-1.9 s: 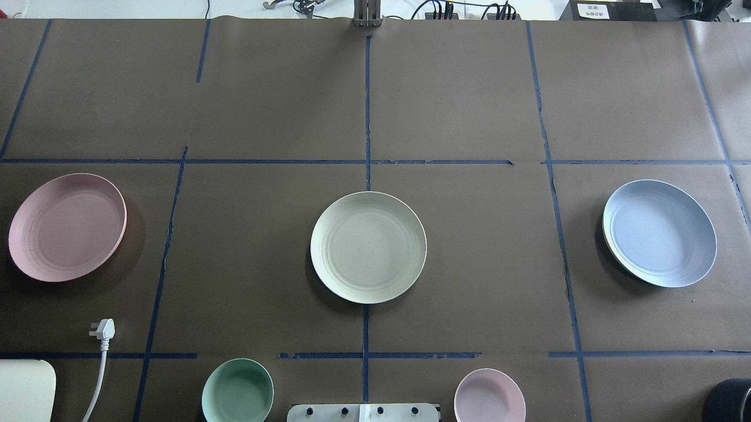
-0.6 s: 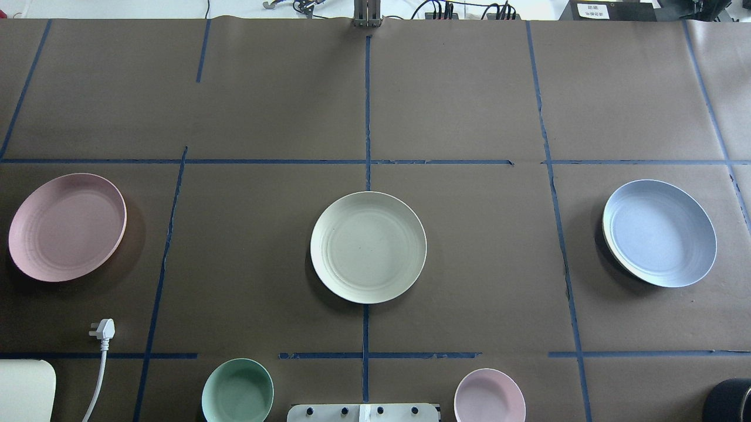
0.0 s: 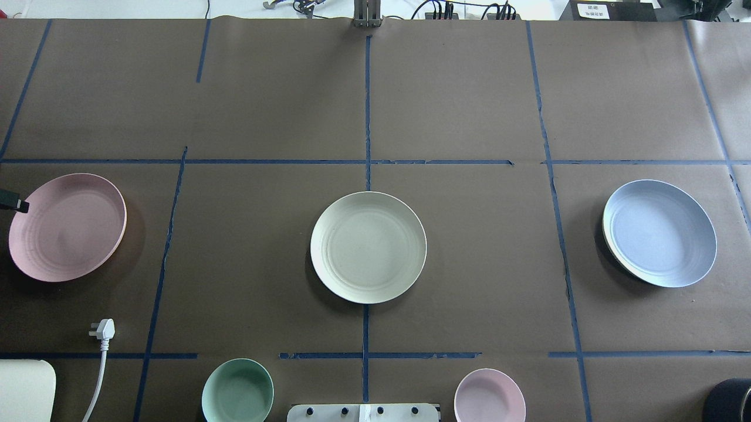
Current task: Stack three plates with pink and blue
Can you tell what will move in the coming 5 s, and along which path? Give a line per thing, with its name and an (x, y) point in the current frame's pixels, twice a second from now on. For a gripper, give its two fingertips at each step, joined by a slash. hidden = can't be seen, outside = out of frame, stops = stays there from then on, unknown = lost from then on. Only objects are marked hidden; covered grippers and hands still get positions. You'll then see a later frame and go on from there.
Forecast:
pink plate: (68, 227) (71, 227) (94, 217) (156, 189) (256, 201) (340, 238) (371, 256) (370, 251) stops
robot's left gripper: outside/(29, 219) (13, 235)/(45, 233) (38, 237)/(42, 237) (89, 208)/(91, 207) (202, 206)/(204, 206) (301, 254)/(303, 253) (319, 264)/(322, 263) (270, 233)/(305, 226) (124, 186)/(166, 189) outside outside

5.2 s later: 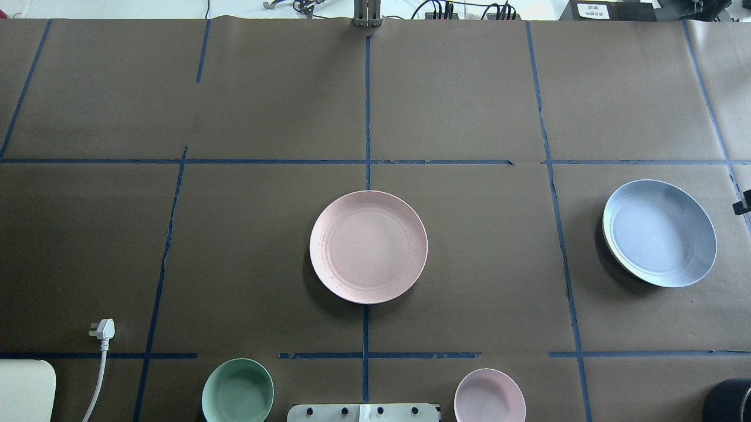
blue plate: (659, 233) (659, 233) (659, 233) (658, 234) (631, 219) (557, 191) (461, 188) (425, 211) (388, 234) (368, 246) (368, 246)
robot's right gripper: (735, 210)/outside (700, 224)/(734, 227) (695, 234)/(712, 235) (696, 236)/(708, 236) (686, 229)/(689, 229) (611, 187)/(613, 188) (496, 204)/(498, 204) (426, 239)/(428, 240) (418, 244)/(431, 249) (450, 199)/(492, 209) (587, 138)/(630, 135)

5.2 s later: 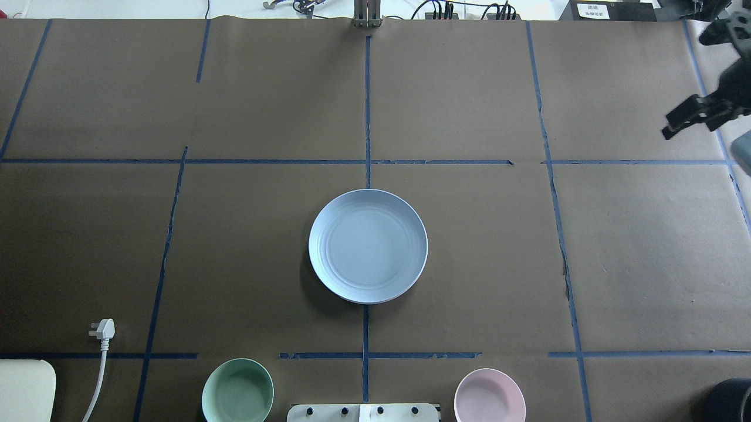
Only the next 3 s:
robot's right gripper: (671, 138)/(711, 130) outside outside stops

